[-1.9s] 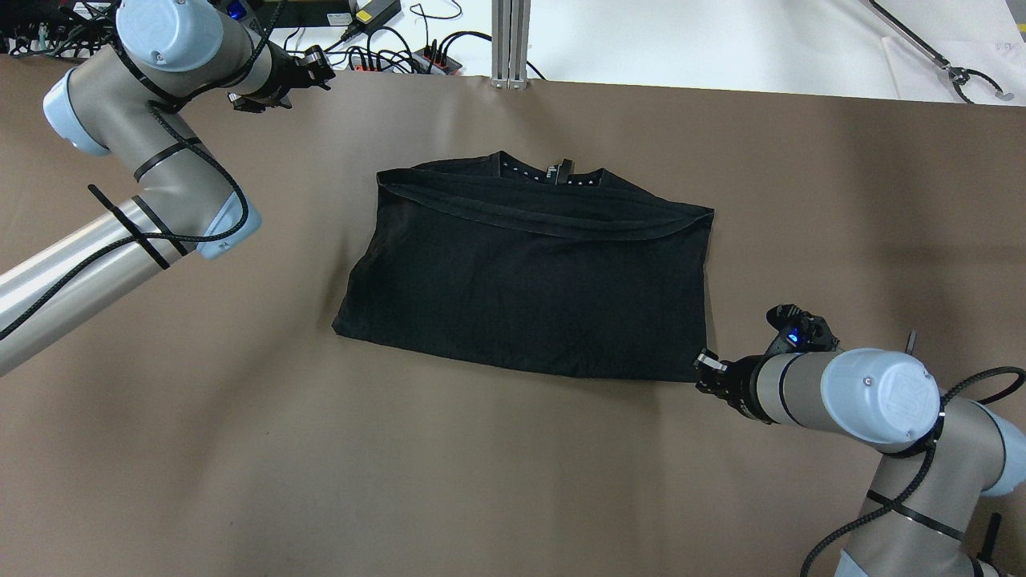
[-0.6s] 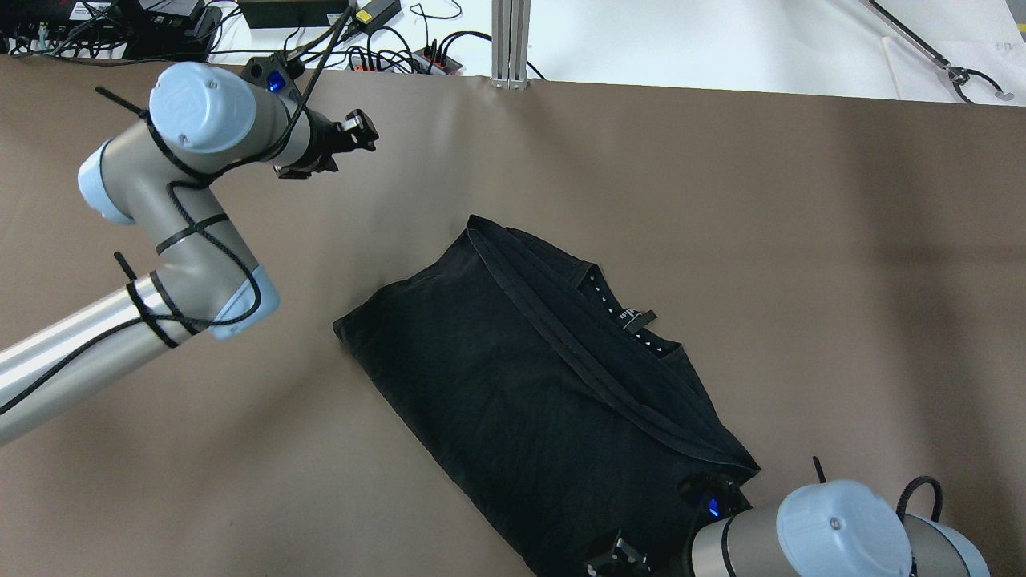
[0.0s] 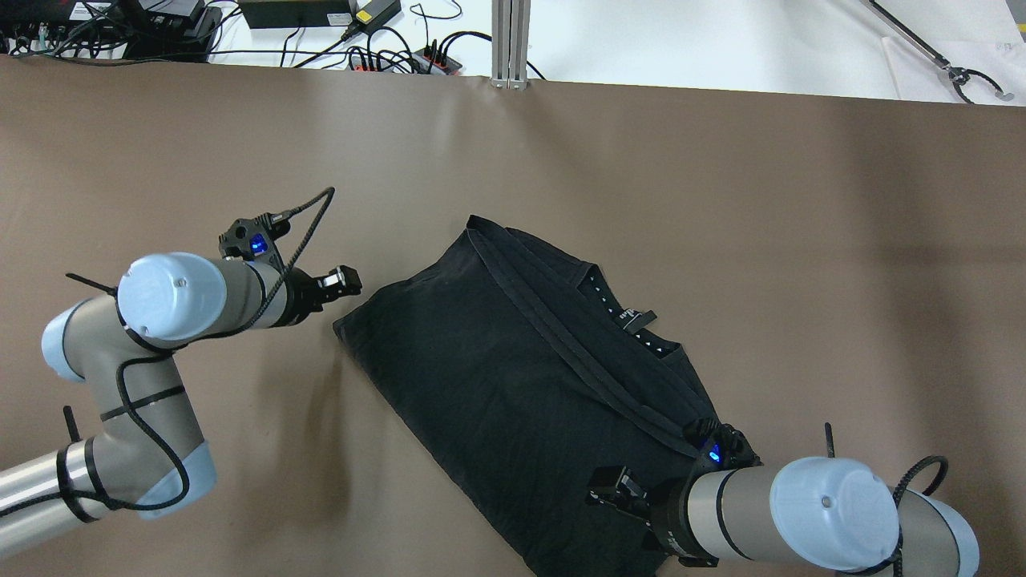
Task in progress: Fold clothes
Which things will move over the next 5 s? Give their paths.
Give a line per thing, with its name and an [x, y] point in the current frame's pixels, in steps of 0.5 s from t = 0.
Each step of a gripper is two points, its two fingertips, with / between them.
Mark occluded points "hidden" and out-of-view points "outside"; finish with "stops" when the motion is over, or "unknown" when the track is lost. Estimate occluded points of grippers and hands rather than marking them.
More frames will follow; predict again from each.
black T-shirt: [542, 401] [542, 401] [542, 401] [532, 397] [496, 370] [478, 327] [477, 302] stops
robot's left gripper: [323, 304]/[357, 289] [320, 337]/[353, 324] [333, 335]/[347, 329] [326, 332]/[327, 332] [314, 245]/[315, 245] [399, 136]/[400, 135] [431, 105]/[433, 104] [400, 109]/[436, 99] [355, 109]/[404, 97] [341, 110]/[390, 98] [337, 112]/[386, 99]
robot's right gripper: [593, 498]/[645, 539] [595, 484]/[646, 525] [595, 485]/[647, 526] [596, 484]/[647, 526] [597, 477]/[649, 519] [604, 460]/[654, 502] [608, 440]/[656, 481] [563, 401]/[614, 439] [508, 420]/[571, 418] [502, 425]/[548, 409] [506, 422]/[540, 409]

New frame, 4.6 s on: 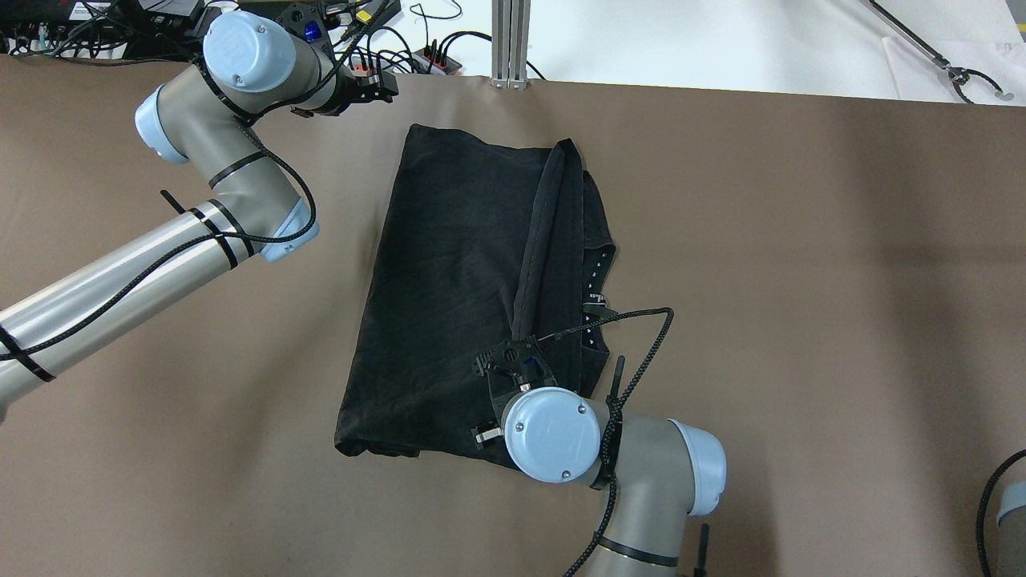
robot's left gripper: [340, 110]/[389, 98] [335, 113]/[384, 101] [334, 115]/[382, 103] [333, 117]/[382, 105] [331, 122]/[379, 110] [332, 124]/[380, 112] [336, 125]/[383, 112] [338, 130]/[385, 117] stops
robot's right gripper: [500, 424]/[544, 408] [508, 423]/[541, 409] [514, 423]/[542, 411] [529, 420]/[531, 419] [547, 424]/[547, 424] [583, 431]/[583, 431] [587, 422]/[593, 420] [578, 388]/[595, 384] [530, 358]/[581, 345] [542, 356]/[577, 347] [559, 347]/[561, 347]

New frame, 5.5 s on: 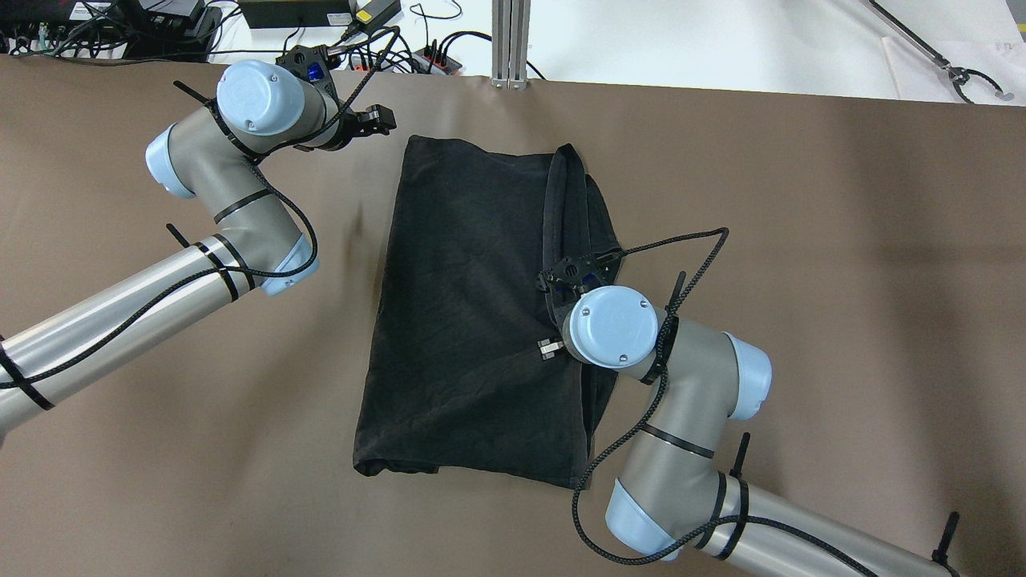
robot's left gripper: [338, 142]/[386, 130] [343, 145]/[391, 132] [347, 144]/[394, 131] [347, 145]/[394, 131] [350, 151]/[397, 138] [358, 159]/[405, 146] [362, 158]/[409, 145] [362, 158]/[409, 144] [361, 158]/[408, 144] [358, 160]/[406, 146] [350, 165]/[397, 152]
robot's right gripper: [578, 340]/[578, 340] [600, 362]/[601, 362] [589, 355]/[630, 343] [562, 322]/[615, 308] [567, 319]/[619, 305] [591, 303]/[641, 287] [635, 303]/[683, 285] [608, 262]/[659, 246] [579, 235]/[630, 224] [591, 234]/[640, 224] [624, 242]/[673, 228]

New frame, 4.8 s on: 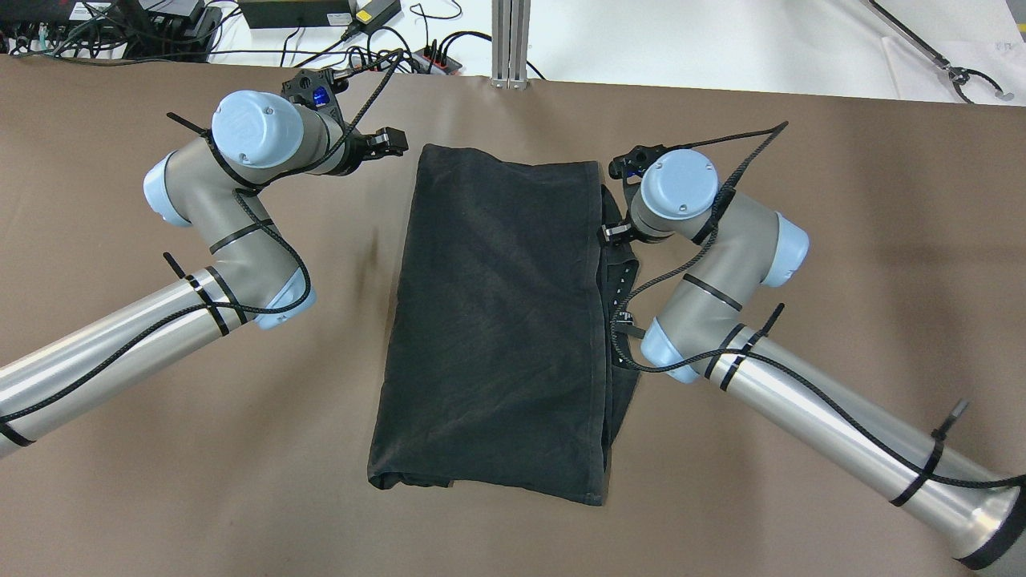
robot's left gripper: [352, 164]/[399, 151] [350, 166]/[398, 152] [351, 167]/[399, 153] [349, 169]/[397, 155] [345, 170]/[392, 156] [332, 176]/[380, 162] [332, 176]/[379, 161] [330, 176]/[378, 162] [342, 224]/[389, 199] [362, 379]/[403, 344] [361, 491]/[391, 466]
robot's right gripper: [616, 240]/[664, 227] [611, 244]/[663, 238] [563, 321]/[613, 345] [563, 397]/[604, 436] [570, 440]/[599, 476] [571, 454]/[600, 490] [575, 464]/[596, 489] [583, 461]/[585, 463] [589, 463]/[591, 465] [594, 472]/[596, 474] [591, 478]/[593, 480]

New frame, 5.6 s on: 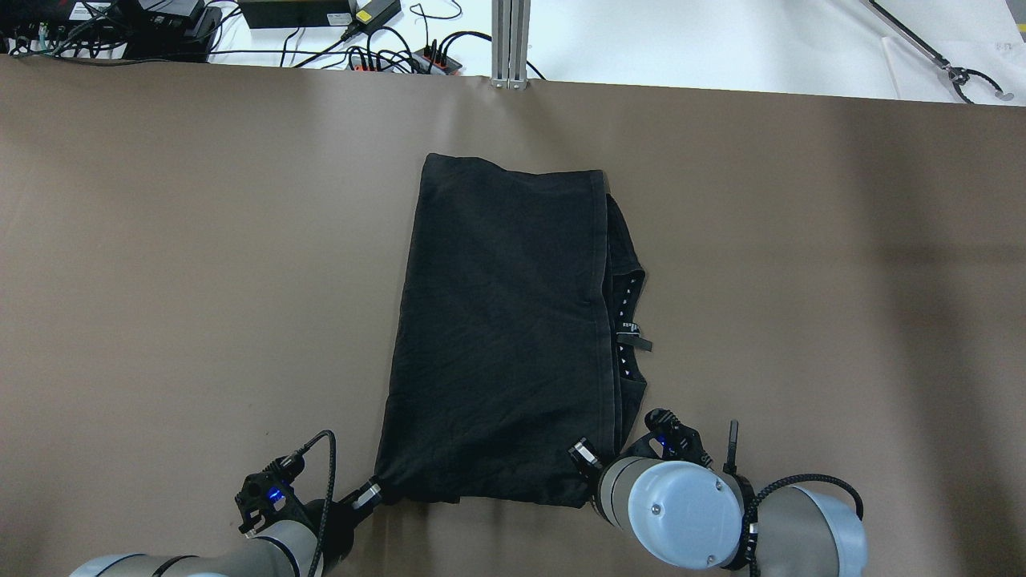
black T-shirt: [511, 335] [510, 339] [508, 342] [510, 315] [517, 286] [520, 271] stops
robot's left gripper: [375, 494]/[388, 482] [378, 471]/[379, 470] [374, 497]/[375, 496] [386, 375]/[387, 374] [394, 264]/[395, 263] [412, 207]/[414, 205] [391, 166]/[415, 145] [377, 159]/[417, 126] [282, 127]/[333, 120] [101, 110]/[158, 126] outside
robot's right gripper: [594, 478]/[595, 480] [595, 478]/[596, 480] [597, 472]/[599, 475] [620, 357]/[621, 360] [605, 244]/[606, 246] [589, 198]/[591, 201] [576, 157]/[608, 189] [581, 146]/[622, 180] [679, 146]/[732, 155] [854, 149]/[912, 130] outside

